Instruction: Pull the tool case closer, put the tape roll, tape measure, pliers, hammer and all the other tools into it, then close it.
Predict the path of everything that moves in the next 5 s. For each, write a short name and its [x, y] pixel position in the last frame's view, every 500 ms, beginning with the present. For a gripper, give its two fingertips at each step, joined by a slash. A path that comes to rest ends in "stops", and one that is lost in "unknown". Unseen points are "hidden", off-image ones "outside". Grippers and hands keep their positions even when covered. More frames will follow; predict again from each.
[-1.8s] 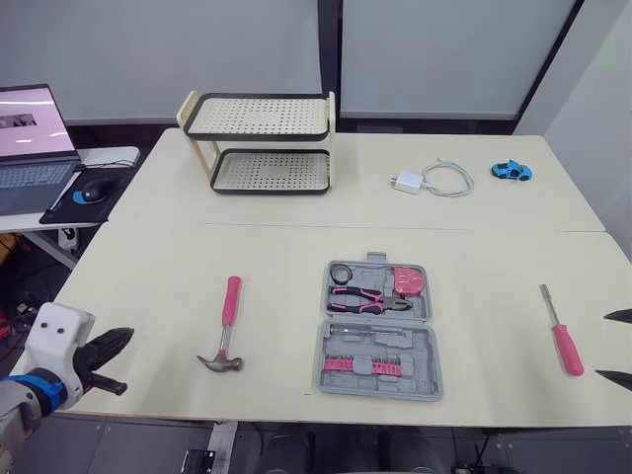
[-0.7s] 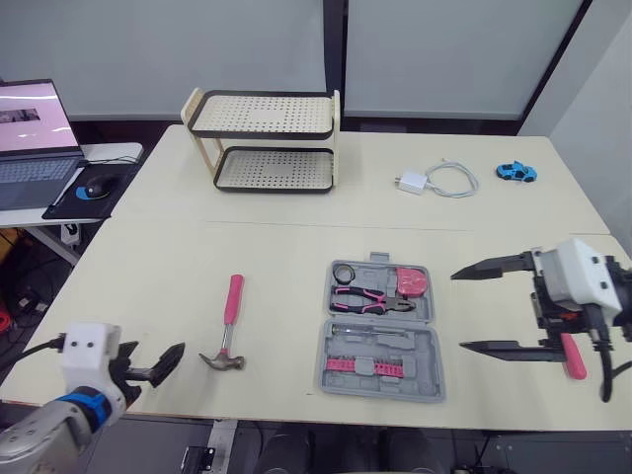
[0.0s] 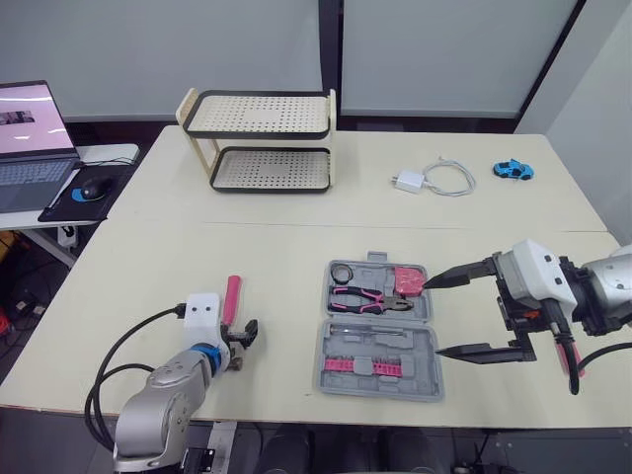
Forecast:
pink-handled claw hammer: [226, 328] [234, 332] [246, 333] [259, 335] [268, 336] [268, 336] [267, 336] [264, 336] [261, 334] [252, 319] [243, 304]
pink-handled screwdriver: [564, 337] [564, 337] [564, 337] [564, 337] [564, 337] [563, 335] [561, 334] [557, 332] [553, 330] [550, 328] [548, 326]
left gripper: [209, 322]/[255, 320] [231, 332]/[239, 331] [231, 331]/[252, 333] [232, 331]/[264, 334] [236, 327]/[270, 335] [254, 306]/[248, 330] [265, 302]/[237, 330] [267, 324]/[243, 336] [266, 339]/[249, 338] [259, 325]/[247, 327] [253, 311]/[246, 315]
right gripper: [423, 286]/[434, 352] [421, 289]/[433, 354] [423, 289]/[435, 354] [426, 289]/[437, 354] [426, 291]/[435, 354] [413, 298]/[413, 358] [402, 305]/[396, 363] [394, 310]/[387, 369] [387, 314]/[379, 372] [384, 310]/[376, 366] [382, 305]/[374, 361]

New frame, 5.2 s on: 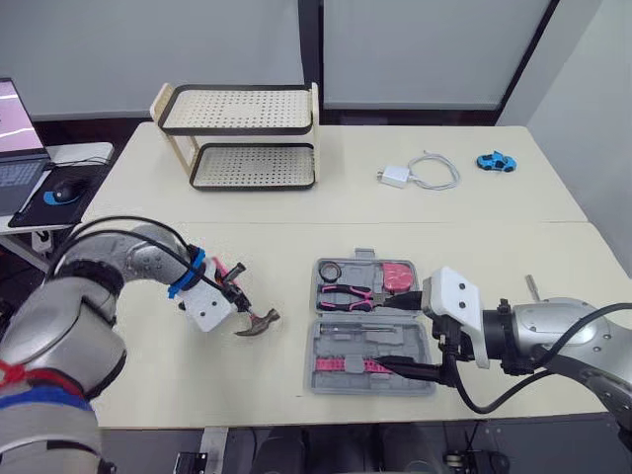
pink-handled claw hammer: [239, 298] [234, 308] [213, 329] [226, 326] [230, 330] [230, 332] [230, 331] [229, 331] [237, 331] [279, 334] [320, 337]
pink-handled screwdriver: [547, 326] [544, 324] [545, 325] [550, 328] [551, 329] [551, 329] [552, 329] [552, 330] [554, 330] [556, 332] [559, 333]
left gripper: [250, 305]/[245, 310] [252, 308]/[250, 314] [228, 315]/[232, 321] [236, 308]/[243, 313] [239, 309]/[246, 314] [224, 316]/[247, 325] [227, 314]/[248, 322] [236, 310]/[250, 316] [252, 308]/[259, 312] [298, 319]/[303, 324] [344, 329]/[346, 335]
right gripper: [381, 303]/[373, 358] [380, 302]/[370, 357] [375, 301]/[366, 356] [374, 308]/[368, 363] [373, 306]/[364, 361] [372, 303]/[362, 359] [372, 301]/[362, 357] [373, 300]/[363, 354] [381, 301]/[372, 355] [417, 310]/[411, 366] [452, 319]/[449, 377]

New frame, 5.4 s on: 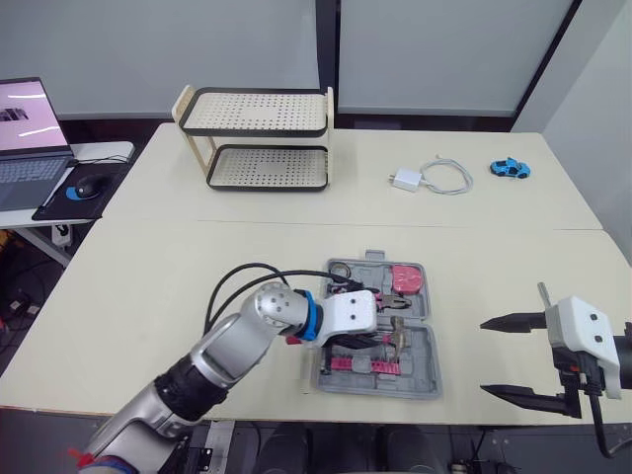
pink-handled claw hammer: [354, 339] [370, 346] [377, 350] stops
left gripper: [380, 338]/[380, 344] [394, 343]/[394, 349] [400, 347]/[401, 353] [405, 339]/[407, 359] [411, 317]/[414, 350] [391, 333]/[393, 350] [377, 346]/[377, 351] [370, 337]/[371, 342] [301, 308]/[302, 312] [234, 305]/[242, 314] [206, 306]/[236, 334]
right gripper: [480, 326]/[480, 386] [481, 327]/[481, 387] [482, 327]/[481, 387] [482, 329]/[481, 389] [480, 327]/[479, 386] [477, 323]/[473, 382] [474, 321]/[469, 379] [475, 320]/[469, 377] [529, 301]/[508, 347] [630, 321]/[592, 347] [630, 334]/[600, 357]

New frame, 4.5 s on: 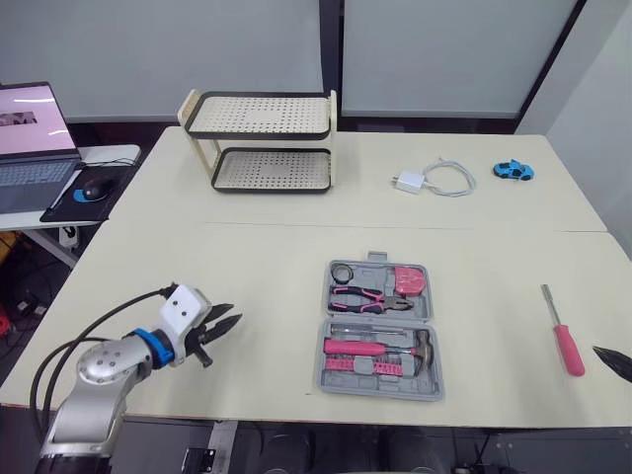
pink-handled screwdriver: [564, 337] [560, 335] [563, 336] [560, 333] [557, 331] [553, 332] [501, 333] [489, 338] [479, 336] stops
left gripper: [234, 305]/[242, 314] [206, 306]/[236, 334] [273, 288]/[290, 332] [318, 280]/[327, 338] [350, 276]/[351, 342] [346, 276]/[349, 340] [333, 285]/[334, 348] [327, 289]/[329, 352] [327, 293]/[329, 356] [332, 291]/[333, 355] [334, 291]/[335, 354]
right gripper: [630, 321]/[592, 347] [630, 334]/[600, 357] [598, 320]/[559, 333] [582, 319]/[543, 327] [570, 323]/[536, 327] [558, 327]/[540, 330] [505, 329]/[491, 332] [493, 335]/[479, 338] [483, 332]/[470, 335] [484, 331]/[456, 331] [512, 310]/[485, 337]

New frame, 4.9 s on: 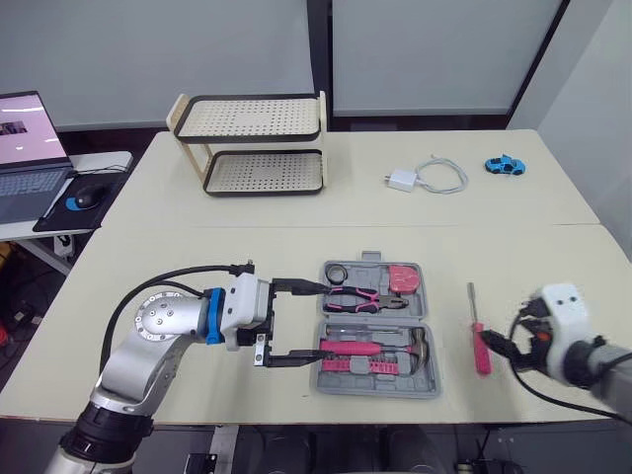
pink-handled screwdriver: [478, 335] [477, 334] [478, 334] [475, 329] [477, 327] [487, 328] [495, 331] [486, 332] [483, 331] [482, 331] [488, 332]
left gripper: [334, 290]/[335, 353] [336, 294]/[338, 359] [341, 293]/[342, 359] [343, 294]/[344, 360] [345, 295]/[347, 361] [347, 296]/[349, 363] [353, 299]/[353, 366] [360, 291]/[360, 359] [361, 291]/[361, 359] [361, 291]/[361, 359] [355, 293]/[353, 360]
right gripper: [519, 311]/[479, 333] [484, 307]/[511, 355] [467, 322]/[506, 345] [467, 322]/[488, 334] [473, 324]/[480, 328] [487, 328]/[485, 333] [497, 333]/[488, 337] [491, 331]/[482, 336] [499, 322]/[476, 333] [499, 321]/[470, 333] [494, 327]/[476, 334]

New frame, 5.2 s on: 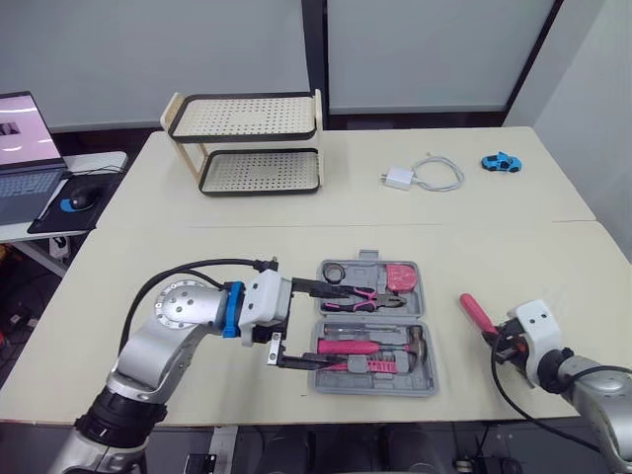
pink-handled screwdriver: [492, 333] [441, 342] [384, 377] [364, 380] [363, 379] [363, 380] stops
left gripper: [351, 294]/[348, 360] [283, 330]/[271, 392] [272, 356]/[253, 425] [277, 356]/[257, 425] [280, 354]/[263, 422] [284, 352]/[267, 420] [286, 351]/[271, 419] [284, 339]/[276, 402] [290, 321]/[289, 343] [300, 316]/[300, 321] [312, 318]/[312, 322]
right gripper: [493, 330]/[482, 334] [446, 337]/[441, 349] [387, 373]/[385, 384] [368, 375]/[366, 386] [364, 372]/[361, 388] [362, 363]/[356, 395] [364, 373]/[361, 386] [360, 369]/[359, 374] [424, 337]/[423, 340] [442, 323]/[441, 326] [429, 321]/[428, 324]

